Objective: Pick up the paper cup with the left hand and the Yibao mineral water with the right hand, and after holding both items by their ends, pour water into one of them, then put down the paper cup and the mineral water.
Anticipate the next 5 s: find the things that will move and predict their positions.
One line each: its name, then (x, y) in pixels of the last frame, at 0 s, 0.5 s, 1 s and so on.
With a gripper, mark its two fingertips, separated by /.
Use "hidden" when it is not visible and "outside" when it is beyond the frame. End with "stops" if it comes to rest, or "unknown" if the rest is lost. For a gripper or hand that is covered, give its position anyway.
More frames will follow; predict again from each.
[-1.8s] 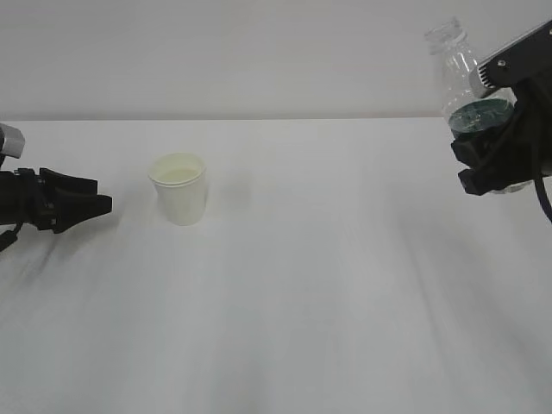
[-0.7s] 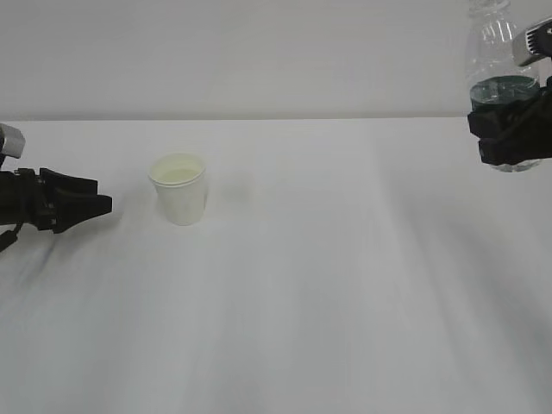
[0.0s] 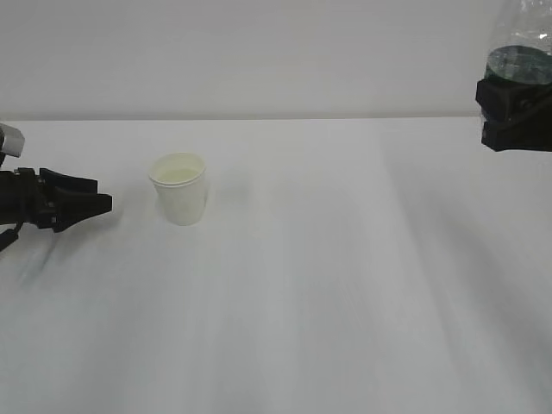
clear water bottle with green label: (521, 60) (515, 68) (515, 76) (515, 83) (515, 91) (515, 91) (510, 95) (501, 104) (494, 115) (482, 129) (470, 148)
robot's left gripper: (96, 188)/(108, 200) (84, 145)/(96, 156) (86, 125)/(97, 133) (85, 120)/(95, 128) (73, 154)/(87, 158) (51, 145)/(69, 146) (57, 134)/(70, 135) (53, 124)/(64, 124) (46, 121)/(67, 121) stops
robot's right gripper: (484, 90)/(525, 78) (476, 99)/(516, 87) (476, 112)/(515, 100) (476, 123)/(516, 111) (476, 125)/(516, 114) (476, 125)/(516, 114) (470, 132)/(508, 122) (463, 134)/(501, 124) (463, 136)/(500, 126) (447, 159)/(482, 151) (437, 172)/(471, 164)

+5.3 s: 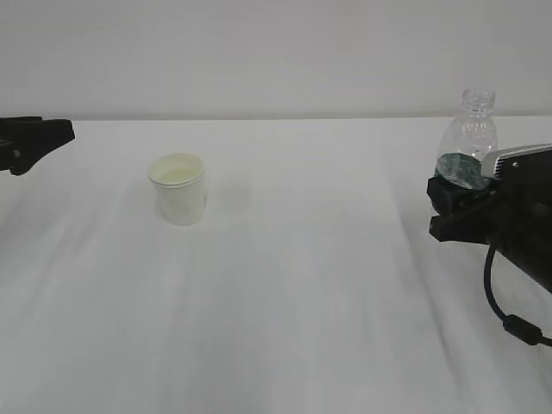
clear water bottle with green label: (463, 162) (458, 159) (450, 153) (437, 151) (429, 157) (427, 161) (426, 162) (423, 167) (421, 171) stops
robot's right gripper: (434, 190)/(466, 183) (432, 184)/(464, 178) (421, 173)/(451, 169) (410, 175)/(439, 171) (403, 177)/(430, 174) (402, 181)/(430, 178) (401, 181)/(428, 178) (393, 183)/(428, 177) (392, 188)/(431, 183) (395, 207)/(434, 201) (403, 205)/(444, 199)

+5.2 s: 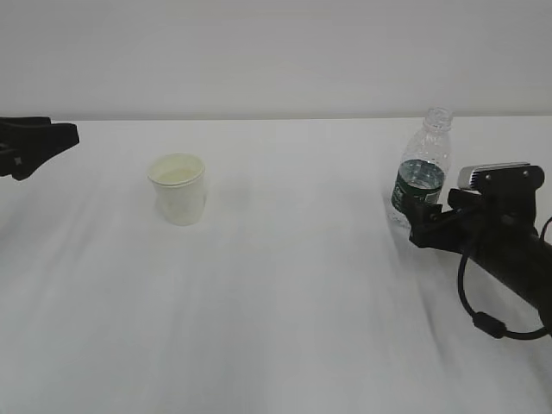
robot's left gripper: (53, 124)/(73, 129) (42, 98)/(63, 101) (12, 52)/(34, 51) (6, 36)/(26, 35) outside outside outside stops
robot's right gripper: (410, 203)/(451, 198) (436, 179)/(481, 174) (454, 175)/(503, 169) (473, 143)/(526, 137) (500, 99)/outside (512, 54)/outside outside outside outside stops

